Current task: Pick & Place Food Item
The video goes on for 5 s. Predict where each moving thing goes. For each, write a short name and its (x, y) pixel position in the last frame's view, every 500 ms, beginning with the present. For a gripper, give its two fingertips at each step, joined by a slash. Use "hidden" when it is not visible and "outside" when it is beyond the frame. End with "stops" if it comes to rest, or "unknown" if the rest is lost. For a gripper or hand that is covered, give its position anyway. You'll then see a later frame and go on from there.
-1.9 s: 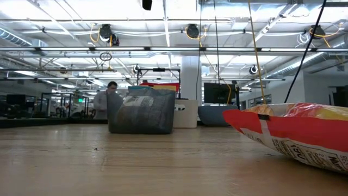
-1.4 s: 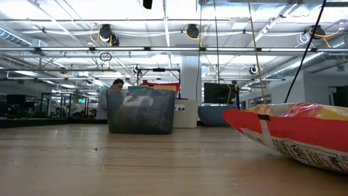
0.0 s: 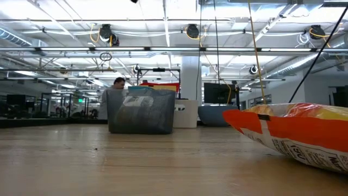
gray plastic spoon: hidden (175, 29) (175, 36) (175, 46) (176, 65) (177, 83) (176, 96) (176, 99) (175, 101) hidden hidden
robot's left gripper: outside (173, 25)/(174, 23) (177, 61)/(178, 60) (172, 55)/(174, 54) (175, 77)/(176, 76) (171, 90)/(173, 89) (173, 99)/(174, 98) (172, 101)/(174, 100) (173, 102)/(174, 101) (170, 111)/(172, 110) (170, 112)/(172, 111)
robot's right gripper: outside outside outside/(211, 3) outside/(218, 11) outside/(218, 12) (215, 3)/(219, 15) stops

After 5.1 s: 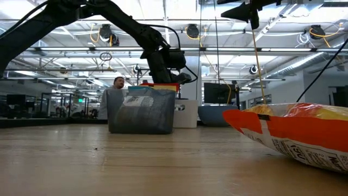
robot's left gripper: (170, 112)/(173, 111) (181, 107)/(185, 104) (188, 58)/(191, 53) outside outside outside outside outside outside outside outside
robot's right gripper: (215, 4)/(219, 16) (216, 4)/(219, 16) (216, 4)/(219, 16) (216, 12)/(221, 21) (217, 26)/(222, 33) (213, 30)/(219, 37) (209, 19)/(213, 28) (209, 8)/(211, 19) (209, 3)/(211, 15) (210, 12)/(214, 22) (203, 13)/(208, 23)

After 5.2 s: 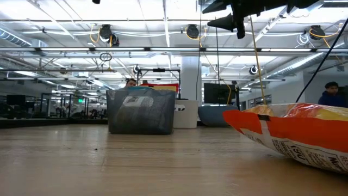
robot's left gripper: outside outside outside outside outside outside outside outside (126, 5)/outside (135, 5)/outside (135, 6)/outside
robot's right gripper: (202, 14)/(206, 24) outside/(200, 9) outside outside/(198, 2) outside outside outside (248, 19)/(246, 38) (339, 25)/(334, 60) outside outside

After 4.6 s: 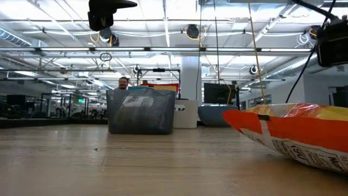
orange ramen noodle packet: (307, 136) (307, 136) (308, 136) (306, 132) (288, 102) (254, 36) (226, 12) (207, 3) (201, 2) (197, 2) (193, 2)
robot's left gripper: (135, 5)/outside (134, 6)/outside (133, 5)/outside (133, 5)/outside (136, 8)/outside (149, 2)/outside outside outside outside outside outside
robot's right gripper: outside outside outside outside (310, 70)/(310, 70) (254, 7)/(254, 7) outside outside outside outside outside

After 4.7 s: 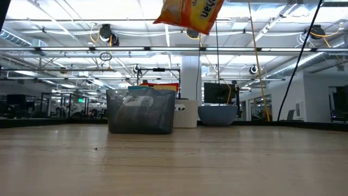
orange ramen noodle packet: (195, 3) (192, 2) (190, 1) (187, 1) (184, 3) (184, 2) (181, 3) (181, 5) (187, 5) (194, 4) (198, 1)

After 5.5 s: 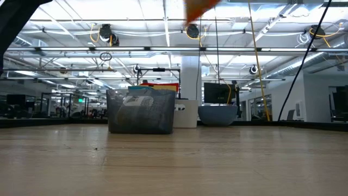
orange ramen noodle packet: (201, 1) (212, 1) (209, 1) (197, 7) (181, 23) (165, 38) (149, 54) (147, 66) (144, 77) (144, 93) (146, 100)
robot's left gripper: outside outside outside outside (160, 7)/(160, 7) (154, 27)/(154, 27) (152, 33)/(152, 33) (150, 46)/(150, 46) (150, 54)/(150, 54) (152, 74)/(152, 74) (149, 83)/(149, 83)
robot's right gripper: outside outside outside outside outside/(203, 6) (210, 17)/(210, 30) (208, 13)/(208, 26) stops

